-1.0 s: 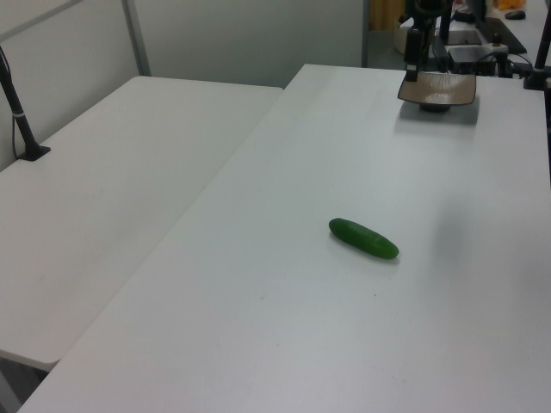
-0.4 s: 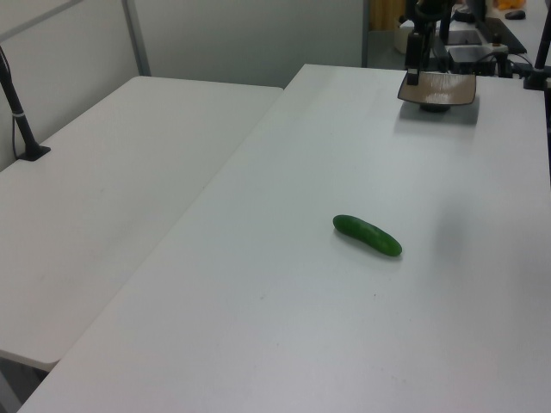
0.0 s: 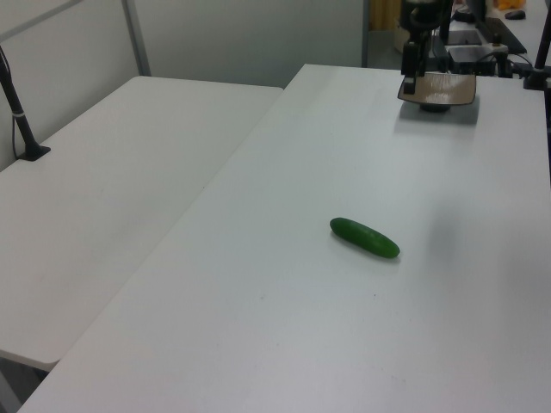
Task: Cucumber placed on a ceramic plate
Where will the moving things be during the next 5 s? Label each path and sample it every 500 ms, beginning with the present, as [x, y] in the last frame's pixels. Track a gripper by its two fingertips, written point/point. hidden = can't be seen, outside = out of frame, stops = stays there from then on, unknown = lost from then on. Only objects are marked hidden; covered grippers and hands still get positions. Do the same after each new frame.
green cucumber: [364, 237] [364, 237] [366, 236] [365, 237] [365, 237] [364, 234] [358, 206] [366, 160] [388, 116] [411, 90] [424, 83]
gripper: [419, 78]/[409, 94] [390, 105]/[373, 119] [369, 165]/[349, 180] [371, 203]/[354, 223] [367, 225]/[353, 245] [364, 231]/[355, 243] [352, 207]/[342, 218] [363, 157]/[355, 168] [389, 114]/[382, 124] [412, 88]/[405, 97] [426, 77]/[418, 85]

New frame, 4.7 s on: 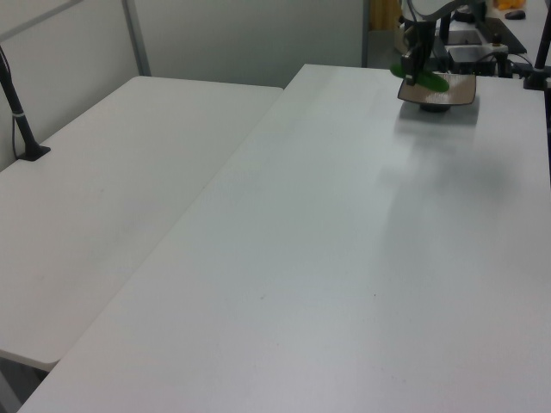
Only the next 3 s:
green cucumber: [419, 77] [428, 87] [437, 93] stops
gripper: [419, 77]/[412, 86] [430, 87]/[421, 94] [434, 85]/[420, 98] [429, 73]/[411, 83] [422, 56]/[403, 62] [405, 53]/[386, 58] [409, 65]/[397, 79]

